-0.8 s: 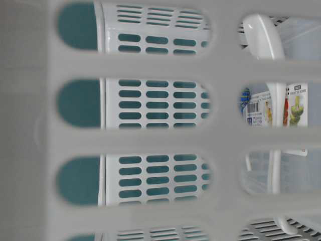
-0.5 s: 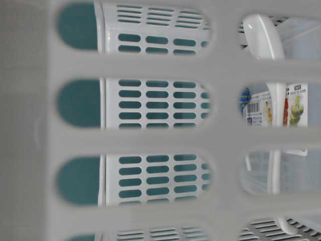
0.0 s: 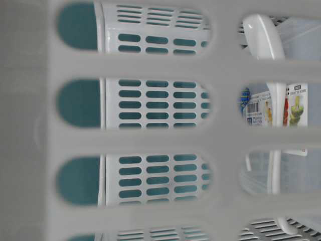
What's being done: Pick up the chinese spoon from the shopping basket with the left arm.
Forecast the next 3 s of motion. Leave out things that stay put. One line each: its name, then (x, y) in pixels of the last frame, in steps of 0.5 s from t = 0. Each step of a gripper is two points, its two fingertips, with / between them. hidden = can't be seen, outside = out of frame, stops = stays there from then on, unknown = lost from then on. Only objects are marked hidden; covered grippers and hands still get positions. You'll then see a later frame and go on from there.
white Chinese spoon: (271, 108) (271, 108) (271, 108) (271, 108) (274, 108) (224, 104) (91, 107)
robot gripper: outside outside (182, 139)/(169, 201) (290, 102)/(277, 135) (305, 112)/(297, 129) (248, 112)/(242, 121) (110, 103)/(108, 111)

